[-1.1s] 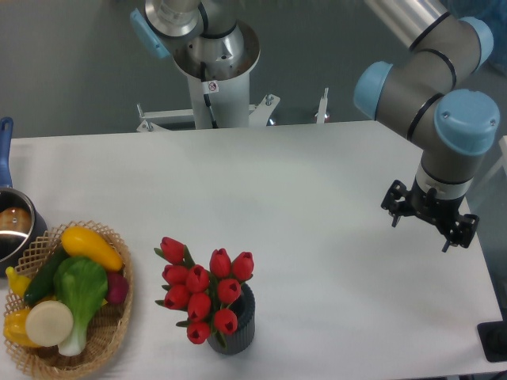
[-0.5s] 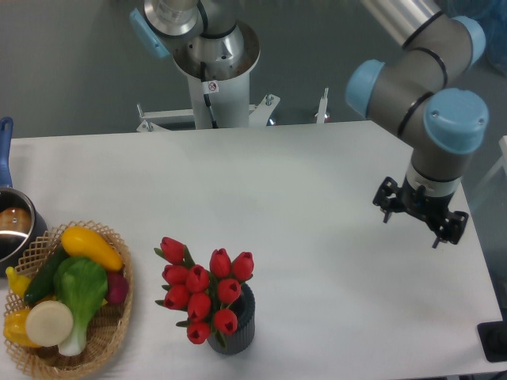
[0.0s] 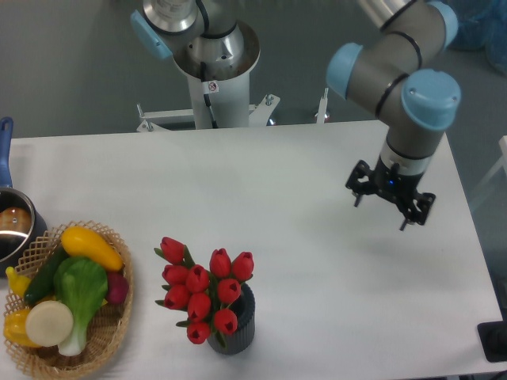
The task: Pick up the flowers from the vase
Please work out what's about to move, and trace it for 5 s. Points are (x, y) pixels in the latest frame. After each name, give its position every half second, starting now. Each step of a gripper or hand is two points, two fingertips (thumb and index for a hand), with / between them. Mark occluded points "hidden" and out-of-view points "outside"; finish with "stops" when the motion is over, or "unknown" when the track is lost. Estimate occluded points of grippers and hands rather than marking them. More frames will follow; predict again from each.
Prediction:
red tulip bouquet: (206, 291) (206, 291) (206, 291) (206, 291) (206, 291) (205, 291) (198, 292) (190, 292) (195, 291) (204, 289) (209, 278)
gripper: (400, 225)/(358, 203) (366, 229)/(324, 205) (349, 226)/(305, 203) (292, 253)/(252, 224) (262, 270)/(224, 236) (249, 296)/(212, 258) (234, 299)/(198, 260) (218, 299)/(200, 278) (219, 298)/(213, 291) (227, 292)/(221, 285) (228, 280)/(221, 272)

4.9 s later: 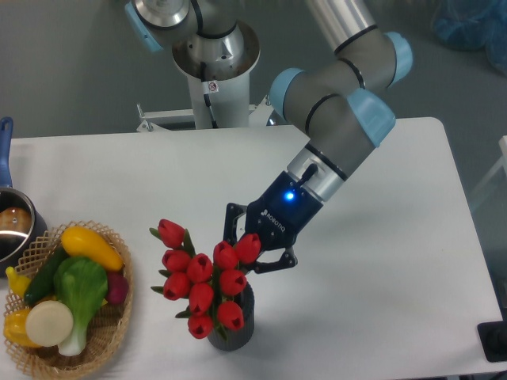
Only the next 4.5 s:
red tulip bouquet: (208, 279) (219, 268) (232, 252) (246, 242) (274, 231) (338, 223) (395, 215) (432, 208) (433, 222) (402, 249)
dark ribbed vase: (230, 315) (227, 313) (226, 313) (226, 311) (226, 311) (226, 311) (226, 311) (226, 311) (221, 301) (195, 264)
human hand: outside outside outside outside outside outside (67, 376)/(46, 360) (119, 365)/(92, 351) (251, 340)/(195, 309) (219, 290)/(170, 272)
gripper: (227, 283)/(219, 275) (235, 274)/(227, 266) (249, 259)/(239, 250) (263, 253)/(252, 244) (285, 243)/(273, 234) (343, 230)/(331, 222) (397, 223)/(384, 218) (439, 208)/(429, 205) (439, 218)/(429, 216) (414, 233)/(403, 232)

